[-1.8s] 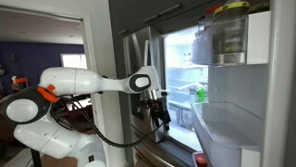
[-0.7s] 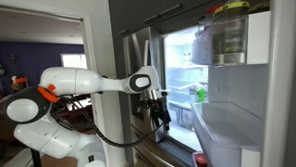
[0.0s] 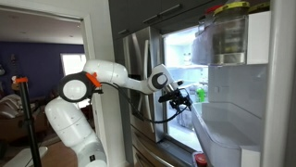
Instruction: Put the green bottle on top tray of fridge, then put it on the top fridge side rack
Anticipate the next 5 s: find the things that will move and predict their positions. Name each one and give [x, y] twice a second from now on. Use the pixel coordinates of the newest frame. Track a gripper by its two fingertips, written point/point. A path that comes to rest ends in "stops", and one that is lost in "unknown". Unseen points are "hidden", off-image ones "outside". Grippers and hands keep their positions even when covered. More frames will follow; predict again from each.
green bottle: [201, 94] [201, 94] [201, 94] [201, 94] [201, 94] [201, 94] [201, 95] [201, 94] [198, 94] [194, 93] [190, 86]
gripper: [192, 111]/[181, 113] [198, 105]/[187, 107] [198, 104]/[188, 107] [201, 96]/[191, 97] [202, 97]/[192, 96] [205, 96]/[195, 95] [206, 95]/[197, 95] [205, 96]/[199, 95] [203, 92]/[197, 92] [198, 91]/[192, 91] [193, 83]/[187, 84]

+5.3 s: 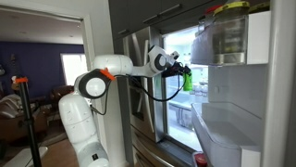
green bottle: [187, 80] [189, 70] [189, 64] [188, 63] [188, 58] [190, 58] [192, 58] [194, 58] [196, 58] [197, 59] [198, 59]
gripper: [191, 75]/[185, 77] [191, 64]/[186, 66] [191, 58]/[186, 60] [191, 58]/[186, 60] [190, 51]/[185, 54] [192, 51]/[187, 52] [195, 50]/[189, 51] [197, 51]/[191, 51] [199, 51]/[193, 51] [200, 50]/[194, 52] [201, 52]/[194, 54]

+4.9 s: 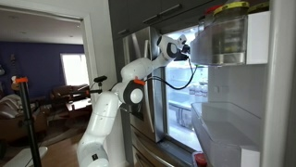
green bottle: [198, 59] [198, 59] [199, 59] [199, 59] [199, 59] [199, 57] [196, 55] [193, 55] [187, 54] [183, 57] [187, 65]
gripper: [201, 52]/[193, 53] [201, 53]/[196, 54] [201, 53]/[196, 54] [201, 53]/[195, 53] [200, 53]/[195, 53] [200, 52]/[194, 54] [196, 50]/[191, 54] [193, 50]/[188, 55] [190, 52]/[184, 56] [180, 48]/[174, 52] [189, 59]/[183, 62]

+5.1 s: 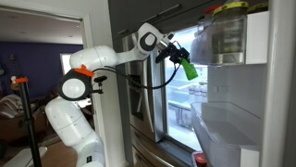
green bottle: [188, 68] [185, 76] [185, 84] [190, 85] [198, 88] [198, 93] [199, 99] [199, 103] stops
steel fridge door with racks: [247, 86] [247, 86] [247, 86] [247, 86] [246, 86] [243, 86] [240, 87] [234, 87] [229, 87] [230, 87] [232, 87]
gripper: [191, 62]/[185, 65] [187, 72]/[183, 74] [187, 80]/[184, 83] [192, 78]/[189, 84] [200, 82]/[197, 87] [202, 91]/[199, 92] [202, 99]/[200, 96] [201, 105]/[200, 100] [199, 105]/[197, 99] [199, 104]/[197, 98] [192, 93]/[191, 90]

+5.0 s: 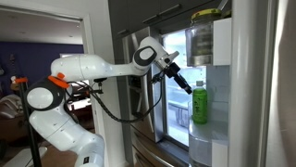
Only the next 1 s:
gripper: [192, 93]/[191, 90] [182, 79]/[183, 80] [170, 67]/[175, 70]

